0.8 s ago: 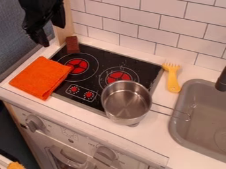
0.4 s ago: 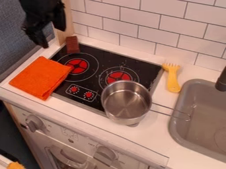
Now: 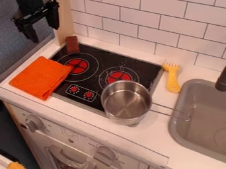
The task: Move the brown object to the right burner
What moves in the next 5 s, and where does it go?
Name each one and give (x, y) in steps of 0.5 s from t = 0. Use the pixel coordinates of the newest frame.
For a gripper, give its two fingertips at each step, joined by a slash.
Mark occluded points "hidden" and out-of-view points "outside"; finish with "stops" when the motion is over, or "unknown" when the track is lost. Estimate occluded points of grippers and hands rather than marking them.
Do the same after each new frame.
brown chocolate bar: (72, 44) (72, 44) (72, 44) (72, 44) (72, 44) (74, 44) (81, 41) (89, 38) (97, 35) (123, 45) (131, 60)
black robot gripper: (36, 42)/(56, 29) (42, 44)/(64, 36) (52, 46)/(74, 41) (62, 51)/(81, 44) (62, 54)/(81, 51) (66, 53)/(83, 50) (74, 49)/(90, 46) (81, 45)/(97, 43) (89, 42)/(105, 40) (114, 50)/(130, 50) (122, 64)/(140, 66)

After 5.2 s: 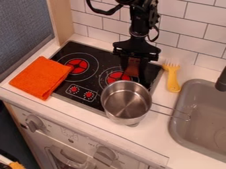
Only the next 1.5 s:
black robot gripper: (124, 71)/(142, 73) (121, 71)/(141, 74) (114, 70)/(138, 72) (112, 57)/(138, 57)

